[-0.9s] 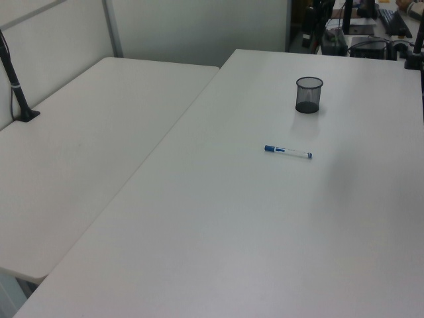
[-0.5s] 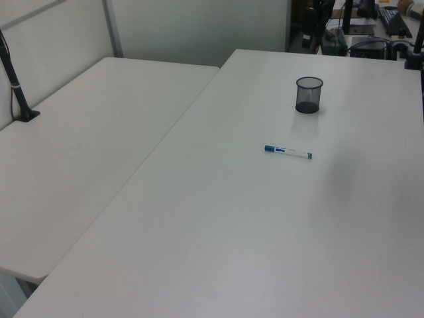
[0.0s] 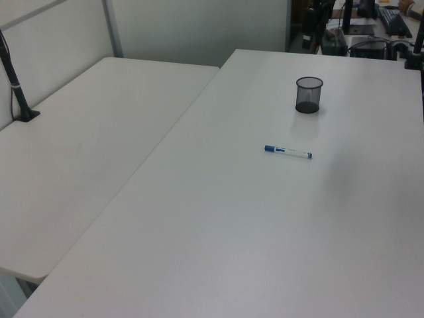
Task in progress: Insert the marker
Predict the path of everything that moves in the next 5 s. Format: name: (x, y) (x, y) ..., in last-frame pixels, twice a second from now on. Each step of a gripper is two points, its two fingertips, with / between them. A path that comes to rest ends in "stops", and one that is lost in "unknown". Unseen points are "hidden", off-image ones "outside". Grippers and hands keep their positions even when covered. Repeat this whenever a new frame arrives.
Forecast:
blue and white marker: (288, 152) (288, 152) (288, 152) (288, 152) (288, 152) (288, 152) (288, 152) (285, 145) (284, 98) (299, 50) (301, 57)
gripper: (318, 38)/(306, 48) (317, 44)/(313, 56) (311, 70)/(307, 82) (290, 104)/(282, 118) (279, 129)/(269, 144) (275, 142)/(268, 152) (271, 147)/(269, 149) (269, 142)/(267, 145) (268, 87)/(266, 89) (285, 38)/(282, 39) (289, 44)/(287, 46)

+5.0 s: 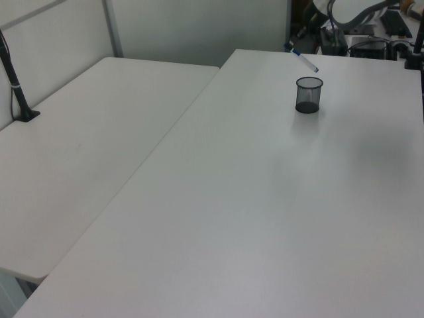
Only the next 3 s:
blue and white marker: (301, 58) (303, 66) (304, 76) (305, 82) (306, 88) stops
gripper: (289, 46)/(287, 49) (291, 56)/(290, 58) (292, 65)/(290, 67) (293, 68)/(290, 72) (297, 54)/(288, 64) (308, 23)/(297, 32) (326, 14)/(314, 21)

